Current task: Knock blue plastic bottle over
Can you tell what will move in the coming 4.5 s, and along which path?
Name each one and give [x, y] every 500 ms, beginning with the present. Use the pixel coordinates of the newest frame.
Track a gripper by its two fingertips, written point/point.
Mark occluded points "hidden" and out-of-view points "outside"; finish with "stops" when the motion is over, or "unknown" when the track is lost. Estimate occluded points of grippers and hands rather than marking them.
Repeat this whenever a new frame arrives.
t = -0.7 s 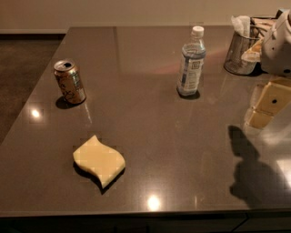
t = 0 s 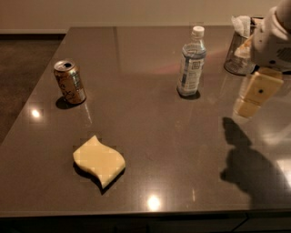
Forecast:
clear plastic bottle with blue label: [191, 64] [191, 64] [191, 64] [191, 63] [192, 62] [192, 60] [191, 59] [171, 58] [116, 58] [113, 52]
robot gripper: [240, 120]/[236, 54] [224, 106]/[231, 52] [209, 92]/[226, 50] [198, 80]/[220, 48] [196, 71]/[211, 46] [194, 63]/[203, 45] [192, 59]/[198, 46] [192, 58]/[195, 48] [195, 56]/[194, 51] [193, 55]/[191, 50]

